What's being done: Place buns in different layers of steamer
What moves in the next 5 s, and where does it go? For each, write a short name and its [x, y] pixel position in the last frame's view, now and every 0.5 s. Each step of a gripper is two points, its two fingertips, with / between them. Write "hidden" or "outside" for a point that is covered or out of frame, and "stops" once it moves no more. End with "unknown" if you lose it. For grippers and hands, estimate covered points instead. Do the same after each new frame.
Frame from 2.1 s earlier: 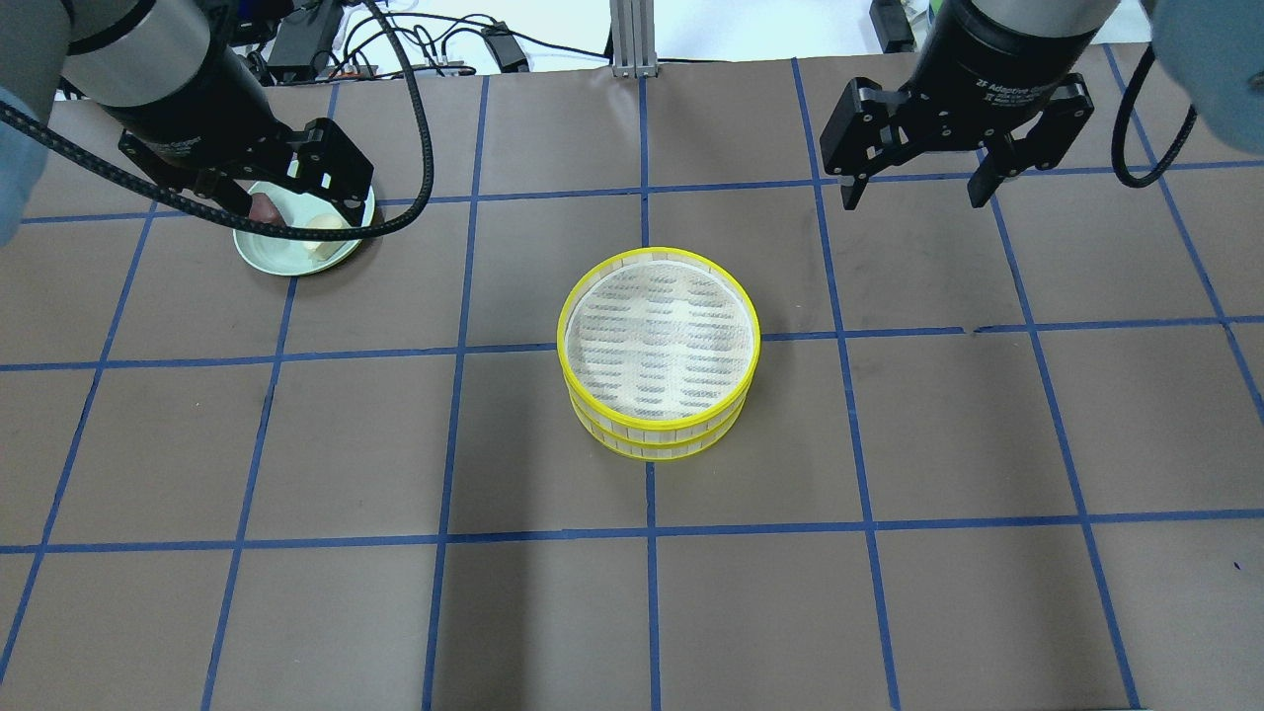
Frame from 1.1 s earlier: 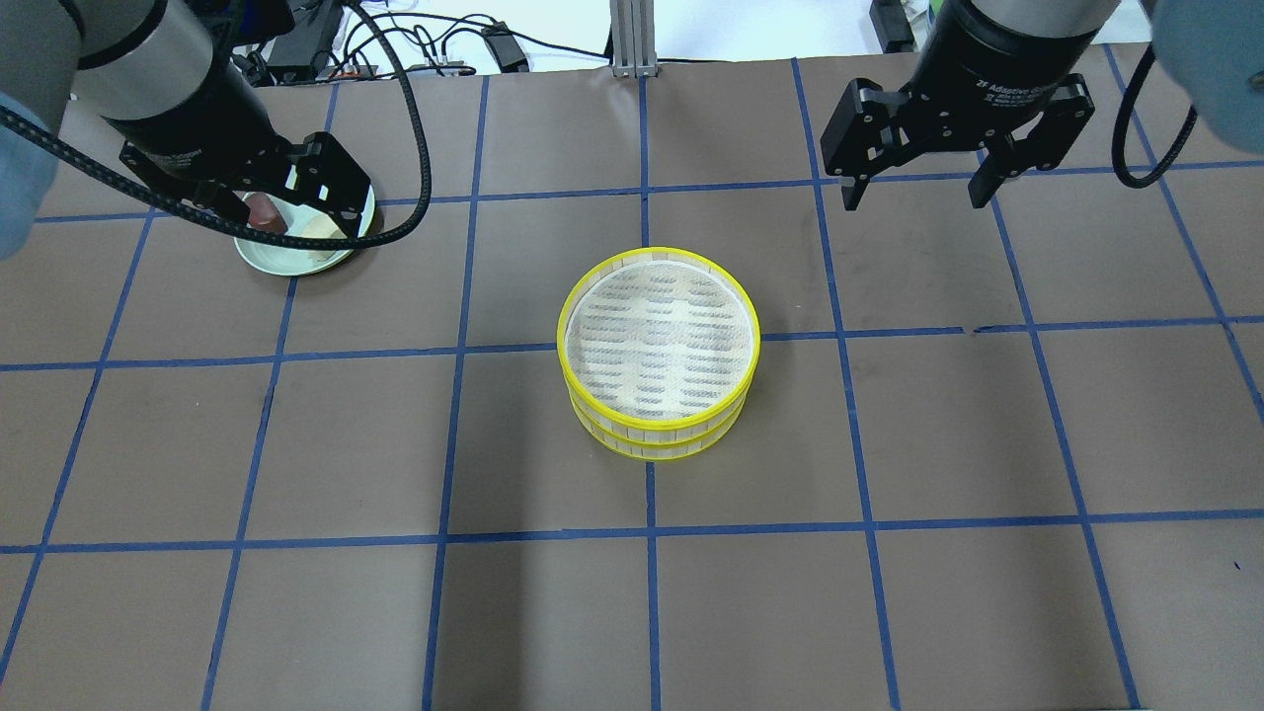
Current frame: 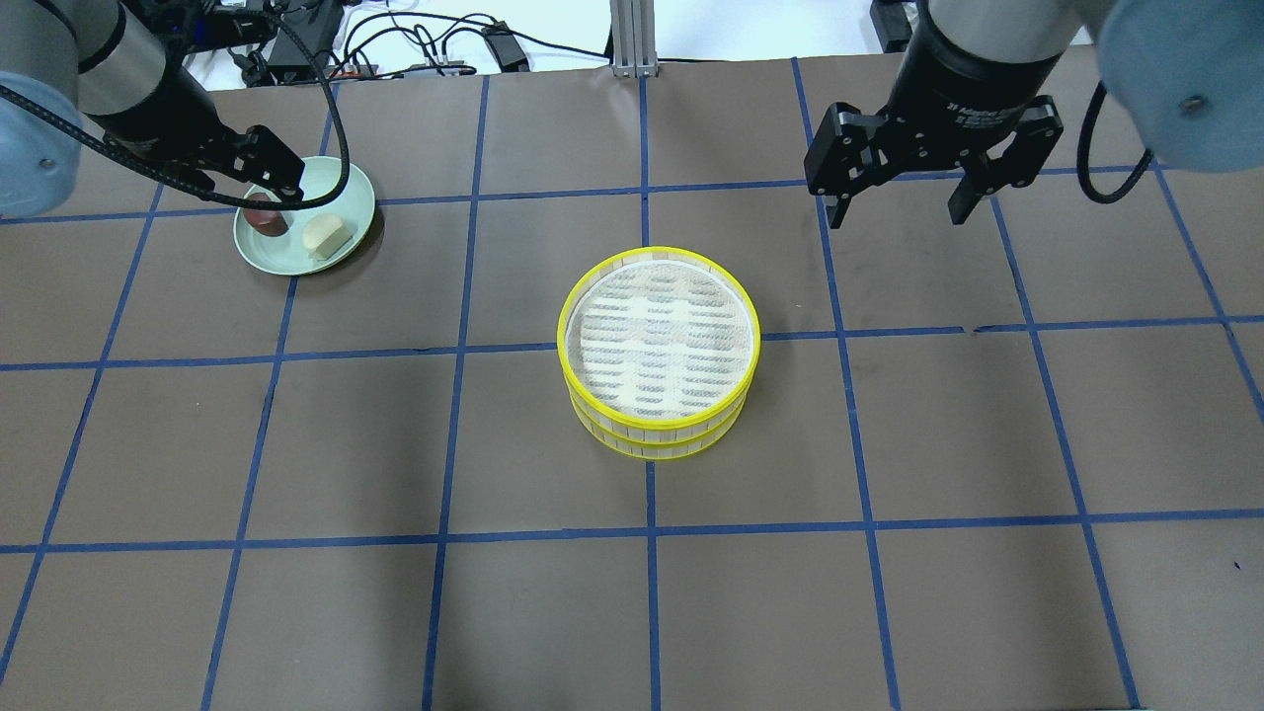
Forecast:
yellow-rimmed steamer tier: [658, 344] [658, 344] [658, 344] [658, 344] [655, 344] [670, 327] [736, 300] [822, 292] [838, 304] stops
white bun: [324, 235] [324, 235] [324, 235] [324, 235] [322, 237] [316, 235] [319, 214] [370, 181] [491, 205] [598, 274] [623, 318]
robot's left gripper: [217, 195]/[298, 203] [254, 185]/[323, 198] [275, 183]/[333, 201] [299, 198]/[350, 216] [311, 211]/[352, 226] [324, 225]/[343, 232] [315, 203]/[322, 205] [374, 166]/[380, 167] [505, 182]/[512, 181] [596, 262]/[603, 261] [619, 313]/[639, 309]
robot's right gripper: [834, 219]/[946, 216] [748, 266]/[837, 262] [720, 305]/[799, 300] [724, 336]/[779, 334] [740, 344]/[758, 343] [758, 328]/[765, 328] [847, 290]/[855, 290] [943, 287]/[952, 287] [954, 299]/[963, 299] stops

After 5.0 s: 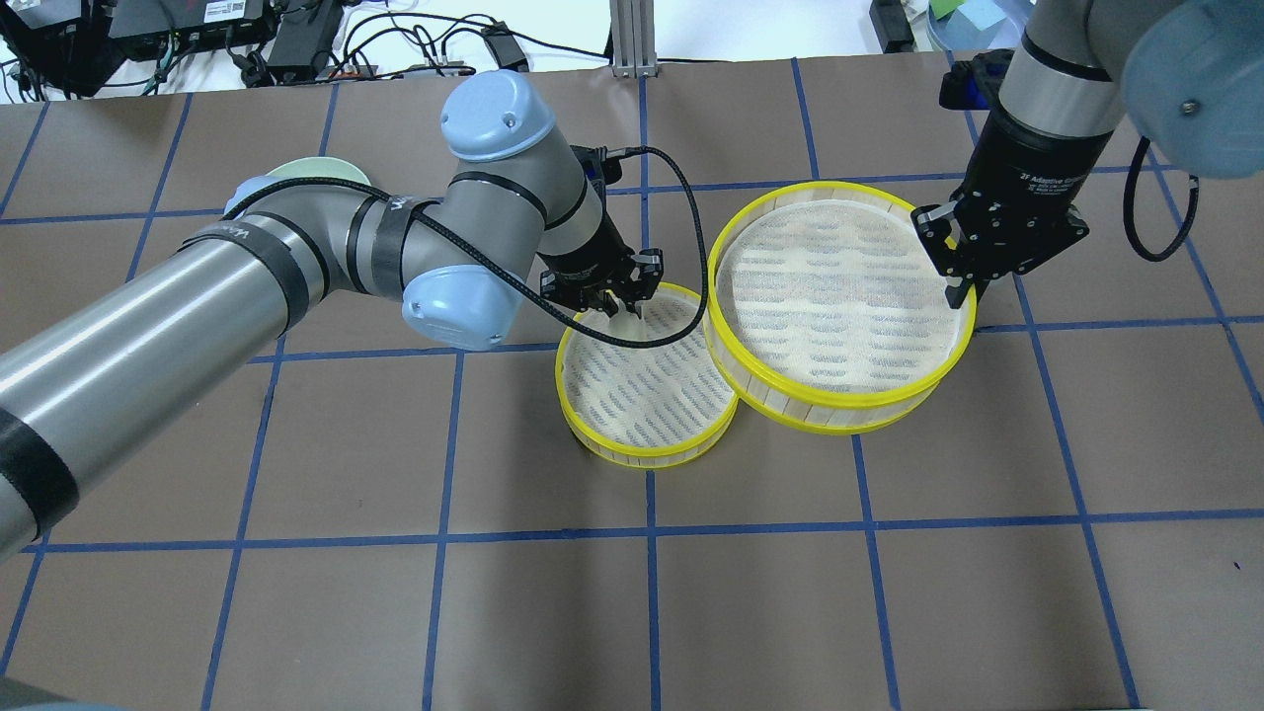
yellow-rimmed steamer tier: [839, 306] [832, 305] [786, 301] [695, 308] [650, 325] [650, 338] [649, 342] [645, 353] stops
white bun: [624, 320] [651, 347] [656, 350] hidden hidden hidden hidden hidden hidden hidden hidden
robot's left gripper: [619, 315]/[639, 311] [592, 328]/[652, 317] [512, 283]/[582, 268] [355, 242]/[420, 236] [271, 240]/[335, 252] [241, 204]/[291, 235] [249, 207]/[281, 251] [252, 202]/[281, 248] [256, 203]/[283, 251] [261, 220]/[276, 246] [254, 218]/[261, 230]
robot's right gripper: [954, 302]/[963, 302] [952, 301]/[961, 301] [901, 293]/[910, 293] [779, 302]/[787, 302] [748, 323]/[755, 323] [747, 333]/[754, 333] [746, 338]/[753, 338] [740, 350]/[747, 350] [732, 351]/[757, 349] [731, 291]/[811, 286] [777, 217]/[888, 209]

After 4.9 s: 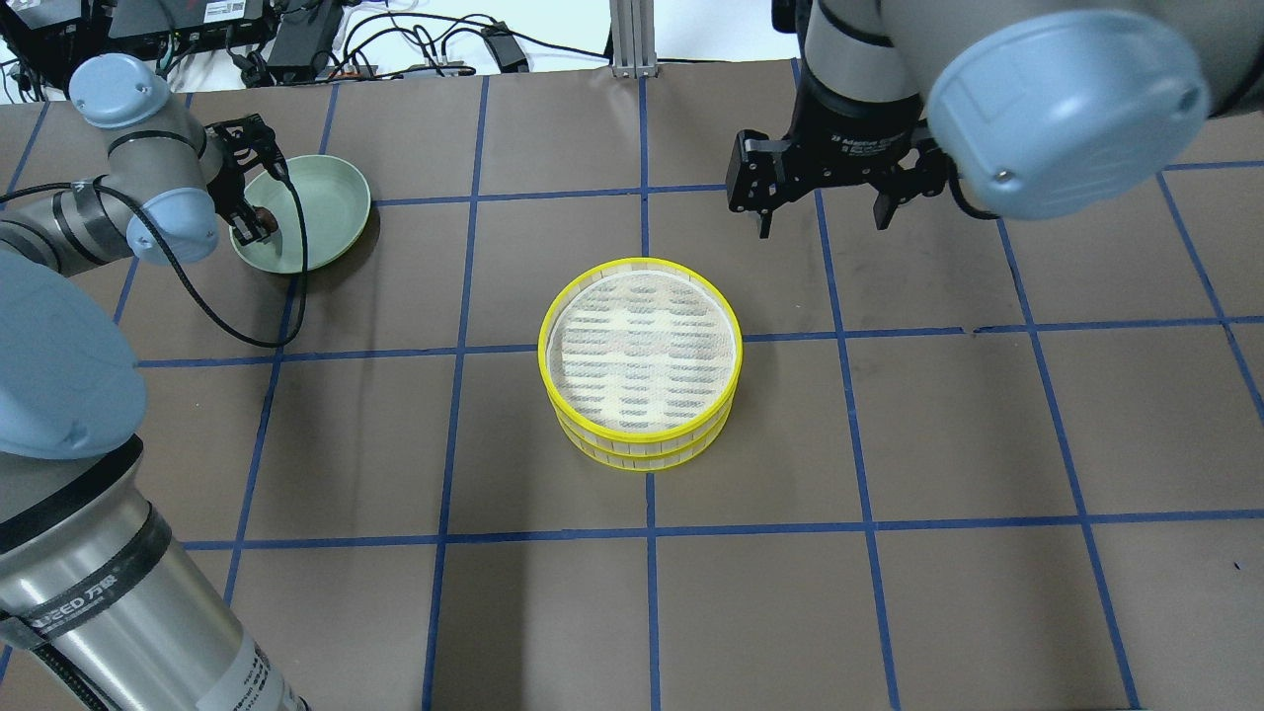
brown bun: [259, 219] [252, 191] [330, 180] [420, 172] [505, 171] [535, 245] [565, 319] [594, 391] stops
robot's left gripper: [256, 222]/[264, 235] [253, 192]/[260, 203] [285, 162]/[291, 169] [370, 134]/[378, 140] [515, 171]/[525, 175] [590, 272]/[600, 275] [585, 293]/[631, 305] [572, 292]/[650, 313] [518, 267]/[599, 283] [350, 210]/[440, 209] [242, 208]/[345, 200]
robot's right gripper: [767, 228]/[874, 221] [795, 200]/[906, 185] [800, 195]/[912, 179] [803, 199]/[915, 183] stops

